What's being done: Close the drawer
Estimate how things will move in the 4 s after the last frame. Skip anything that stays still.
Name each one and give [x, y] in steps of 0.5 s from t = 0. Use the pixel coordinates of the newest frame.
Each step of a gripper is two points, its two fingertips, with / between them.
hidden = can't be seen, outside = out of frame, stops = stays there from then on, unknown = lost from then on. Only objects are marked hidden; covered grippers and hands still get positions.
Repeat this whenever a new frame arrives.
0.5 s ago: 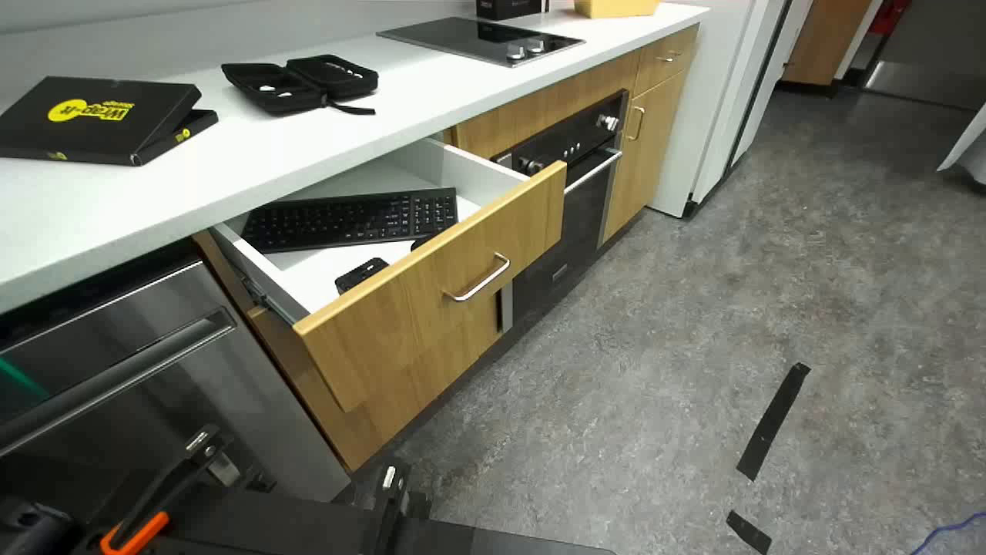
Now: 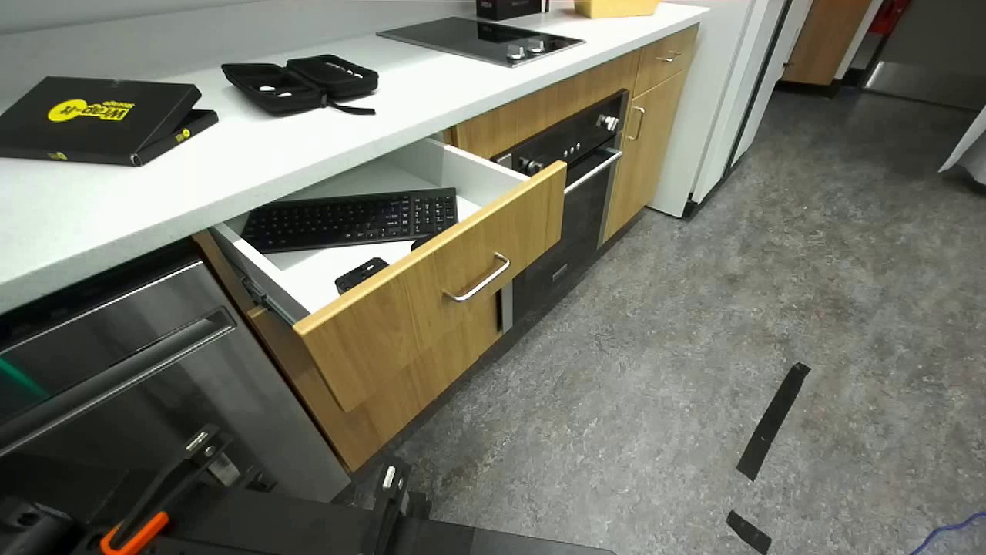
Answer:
wooden drawer with metal handle: [397, 253] [397, 253] [397, 253] [397, 253] [397, 253] [390, 249] [368, 235] [346, 222] [341, 218]
black keyboard: [348, 220] [348, 220] [348, 220] [348, 220] [348, 220] [343, 217] [326, 207] [309, 197] [306, 195]
small black device: [362, 277] [362, 277] [362, 277] [362, 277] [362, 277] [356, 274] [344, 265] hidden hidden
robot gripper: outside outside outside [508, 227]/[602, 240] [541, 276]/[611, 295] [528, 283]/[585, 304] [493, 258]/[545, 278] [466, 240]/[517, 259] [459, 239]/[505, 262]

